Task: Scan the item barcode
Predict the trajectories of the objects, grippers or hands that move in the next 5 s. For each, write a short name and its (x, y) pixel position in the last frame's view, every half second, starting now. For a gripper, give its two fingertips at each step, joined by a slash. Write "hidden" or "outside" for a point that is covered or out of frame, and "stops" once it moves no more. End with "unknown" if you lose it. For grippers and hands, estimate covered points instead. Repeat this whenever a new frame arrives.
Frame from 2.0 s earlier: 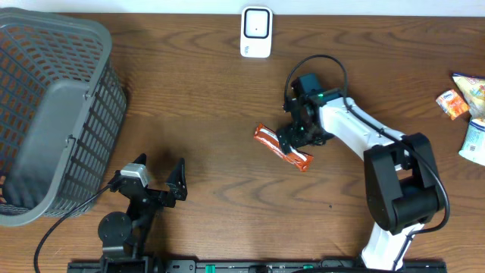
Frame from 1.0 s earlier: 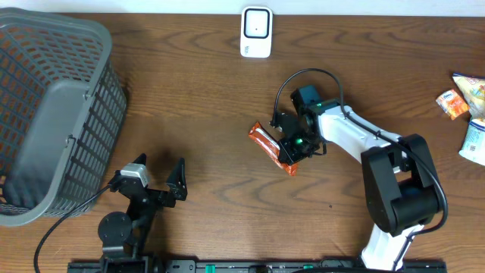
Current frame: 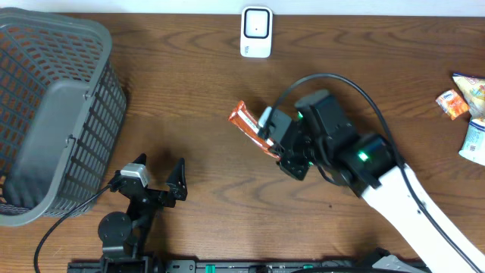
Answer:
red wrapped snack bar: (256, 132) (251, 109) (246, 86) (276, 33) (294, 2) (286, 7) (268, 16) (260, 26) (280, 29) (338, 21) (426, 74)
robot's right gripper: (270, 149)/(270, 149) (272, 149)/(272, 149) (262, 98)/(262, 98) (298, 35)/(298, 35) outside (292, 9)/(292, 9) (274, 17)/(274, 17) (268, 39)/(268, 39) (268, 45)/(268, 45) (371, 24)/(371, 24) (470, 82)/(470, 82)

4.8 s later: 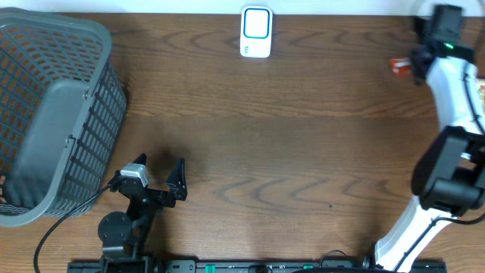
red wrapped snack bar: (413, 65) (445, 88) (458, 97) stops
robot's right gripper: (439, 57)/(439, 57) (468, 86)/outside (482, 3)/outside (475, 79)/outside (417, 171)/(470, 187) (410, 191)/(459, 215) (402, 208)/(457, 212) (381, 163)/(429, 161) (362, 147)/(402, 149) (355, 152)/(393, 156) (355, 152)/(393, 156)

